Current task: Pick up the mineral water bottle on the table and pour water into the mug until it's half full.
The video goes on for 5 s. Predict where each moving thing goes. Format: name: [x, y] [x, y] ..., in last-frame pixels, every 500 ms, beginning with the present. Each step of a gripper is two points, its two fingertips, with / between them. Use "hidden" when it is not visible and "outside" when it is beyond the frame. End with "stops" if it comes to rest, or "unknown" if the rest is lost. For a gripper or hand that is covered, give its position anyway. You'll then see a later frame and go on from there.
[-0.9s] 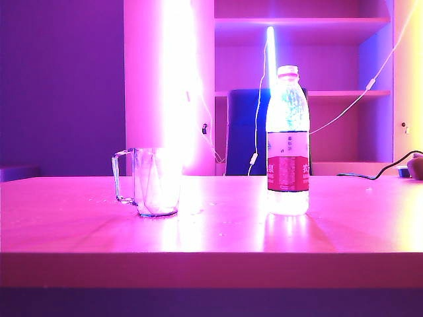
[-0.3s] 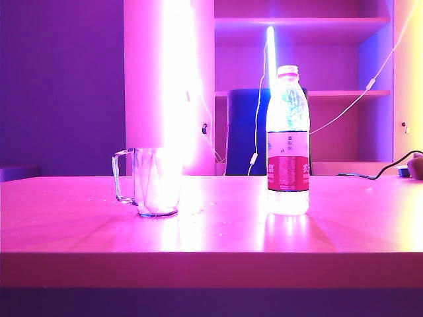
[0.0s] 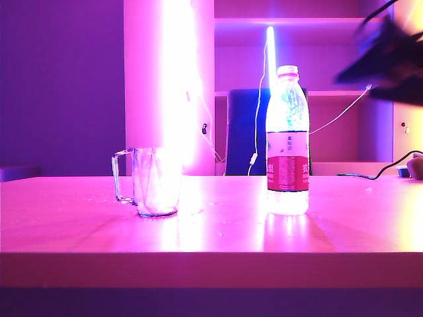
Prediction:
clear water bottle with red label: [288, 142] [288, 142] [288, 142] [285, 142] [283, 141] [262, 126] [247, 122] [247, 124] [248, 112] [250, 106] [248, 108]
robot's right gripper: [337, 75]/[370, 91] [298, 148]/[338, 154] [269, 151]/[307, 155] [260, 155]/[288, 158] [263, 156]/[287, 154] [242, 135]/[259, 118] [242, 140]/[251, 115] [256, 146]/[256, 119] [257, 127]/[253, 99] [261, 119]/[256, 92] [261, 119]/[256, 91]

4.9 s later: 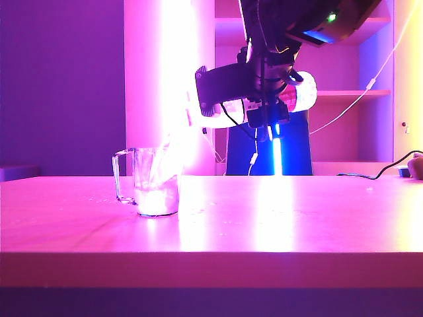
clear water bottle with red label: [249, 105] [242, 122] [254, 138] [258, 141] stops
robot's right gripper: [261, 119]/[256, 91] [239, 141]/[253, 118] [239, 148]/[263, 149] [232, 159]/[270, 161] [248, 152]/[288, 154] [284, 75]/[315, 84] [285, 6]/[285, 7] outside outside outside outside

